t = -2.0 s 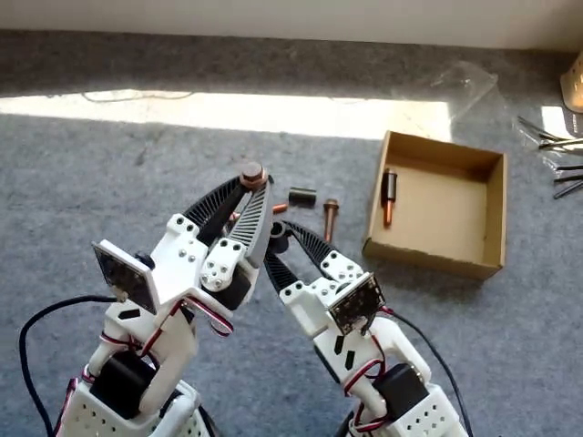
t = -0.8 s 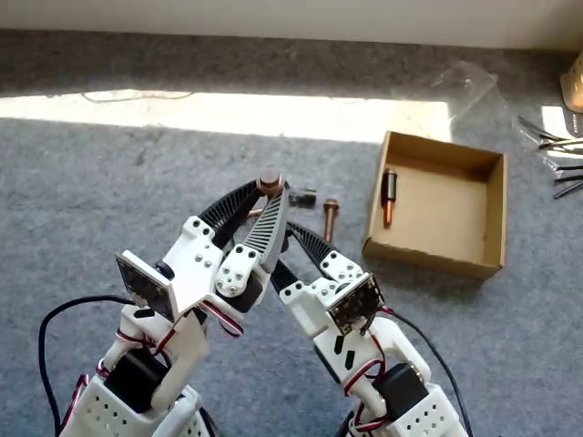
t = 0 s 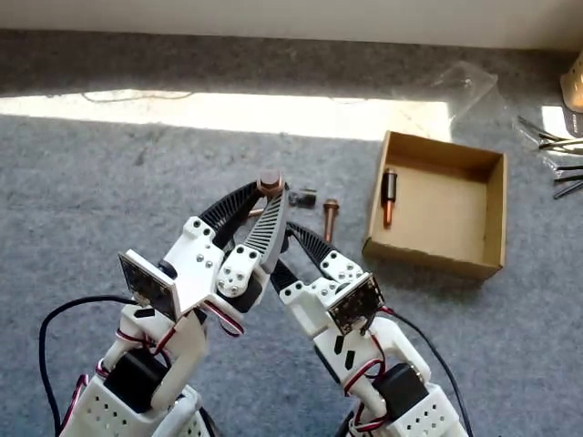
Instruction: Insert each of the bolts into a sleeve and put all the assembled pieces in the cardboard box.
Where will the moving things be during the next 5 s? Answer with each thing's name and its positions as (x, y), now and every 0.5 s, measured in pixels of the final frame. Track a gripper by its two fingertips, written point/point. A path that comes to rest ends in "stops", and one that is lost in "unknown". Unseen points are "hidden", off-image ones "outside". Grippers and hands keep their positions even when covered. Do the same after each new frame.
copper bolt: (271, 195) (272, 196) (273, 199) (274, 203) (275, 205) (279, 213) (283, 221) (285, 223) (291, 229) (291, 229) (298, 226)
black sleeve: (278, 237) (278, 237) (279, 238) (280, 239) (281, 239) hidden hidden hidden (289, 231) (290, 232) (297, 230)
left gripper: (267, 183)/(286, 185) (267, 183)/(286, 185) (267, 186)/(287, 188) (268, 190)/(287, 192) (270, 193)/(288, 195) (273, 200)/(291, 203) (277, 209)/(295, 211) (275, 209)/(298, 215) (267, 205)/(309, 225) (261, 194)/(304, 213) (169, 174)/(193, 178)
right gripper: (266, 235)/(285, 222) (266, 235)/(285, 222) (267, 235)/(286, 223) (268, 236)/(287, 224) (269, 237)/(288, 224) (272, 233)/(291, 222) (277, 229)/(296, 220) (278, 228)/(298, 220) (280, 227)/(300, 218) (279, 227)/(301, 218) (284, 224)/(307, 214)

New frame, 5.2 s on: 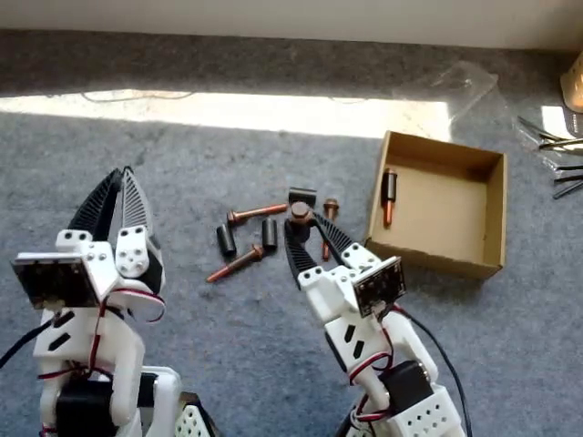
copper bolt: (302, 224) (369, 216) (408, 202) (438, 193) (421, 202) (408, 202) (406, 201) hidden hidden hidden (406, 201)
black sleeve: (301, 229) (368, 222) (407, 201) (439, 184) hidden (405, 191) (405, 191) hidden hidden hidden (405, 191)
left gripper: (118, 170)/(128, 168) (125, 198)/(135, 198) (149, 212)/(158, 211) (168, 224)/(177, 223) (168, 225)/(177, 224) (168, 225)/(177, 224) (168, 225)/(177, 224) (162, 243)/(171, 243) (159, 261)/(168, 261) stops
right gripper: (287, 221)/(311, 212) (354, 214)/(378, 211) (395, 198)/(419, 197) (427, 188)/(449, 188) (412, 193)/(432, 193) (396, 193)/(418, 192) (388, 185)/(417, 183) (370, 175)/(398, 169) (332, 189)/(357, 172) (311, 208)/(323, 178) (306, 208)/(312, 179)

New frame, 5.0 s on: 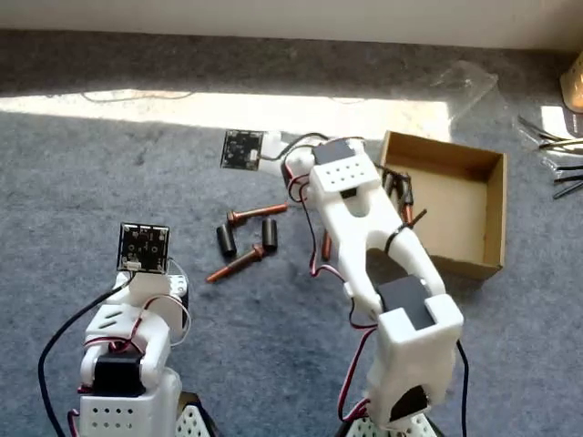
black sleeve: hidden hidden hidden hidden hidden hidden (287, 170) (315, 203) (352, 232) (353, 229) (353, 226)
left gripper: (159, 265)/(168, 265) (159, 265)/(168, 265) (159, 265)/(168, 265) (160, 265)/(169, 265) (160, 265)/(169, 265) (160, 265)/(169, 265) (160, 265)/(169, 265) (160, 265)/(169, 265) (160, 265)/(169, 265) (160, 258)/(169, 258) (170, 249)/(178, 250)
right gripper: (306, 208)/(312, 179) (301, 209)/(306, 180) (299, 208)/(304, 183) (297, 208)/(302, 186) (295, 207)/(300, 188) (288, 193)/(299, 177) (281, 180)/(299, 165) (303, 213)/(325, 199) (340, 233)/(362, 223) (340, 227)/(363, 219) (340, 223)/(363, 216)

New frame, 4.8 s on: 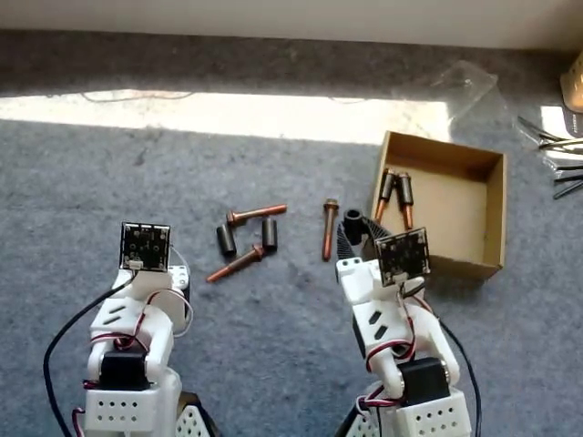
left gripper: (159, 253)/(169, 253) (185, 244)/(193, 246) (210, 234)/(217, 238) (228, 233)/(239, 241) (240, 233)/(255, 248) (236, 234)/(255, 257) (234, 237)/(252, 259) (232, 240)/(250, 262) (237, 246)/(251, 263) (243, 247)/(251, 256) (243, 220)/(252, 230)

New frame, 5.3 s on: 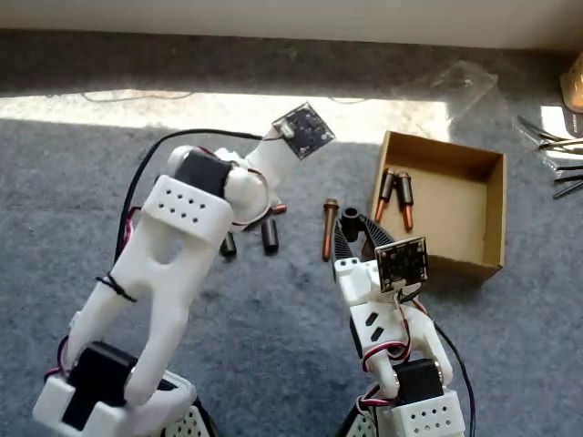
black sleeve: (351, 225) (325, 226) (300, 227) (295, 218) (295, 220) stops
copper bolt: hidden hidden hidden (196, 177) (233, 153) (250, 158) (292, 186) (292, 186) (289, 184) (283, 181) (280, 181)
left gripper: (242, 204)/(252, 214) (218, 197)/(232, 207) (194, 191)/(211, 200) (193, 159)/(214, 167) (226, 135)/(249, 137) (233, 141)/(255, 137) (285, 168)/(307, 172) (285, 169)/(307, 173) (281, 167)/(303, 170) (275, 163)/(297, 166) (272, 163)/(294, 165)
right gripper: (338, 221)/(361, 215) (313, 224)/(335, 216) (287, 226)/(310, 217) (282, 216)/(306, 205) (281, 218)/(305, 208) stops

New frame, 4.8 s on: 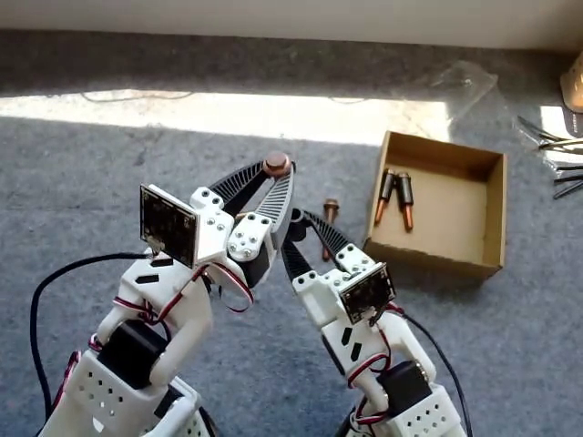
copper bolt: (280, 179) (281, 183) (289, 189) (291, 201) (293, 210) (293, 213) (294, 221) (295, 226) (295, 227) (299, 226) (305, 226)
left gripper: (271, 161)/(293, 164) (273, 165)/(295, 168) (283, 172)/(303, 176) (284, 185)/(304, 189) (285, 195)/(304, 199) (286, 198)/(306, 203) (283, 199)/(320, 213) (266, 179)/(319, 198) (203, 164)/(266, 178) (121, 176)/(168, 179) (104, 184)/(115, 180)
right gripper: (282, 223)/(304, 211) (282, 223)/(304, 211) (283, 223)/(305, 211) (283, 224)/(305, 212) (282, 225)/(304, 214) (282, 226)/(304, 215) (281, 225)/(304, 214) (281, 224)/(304, 213) (281, 224)/(304, 213) (285, 223)/(309, 213) (292, 222)/(316, 213)

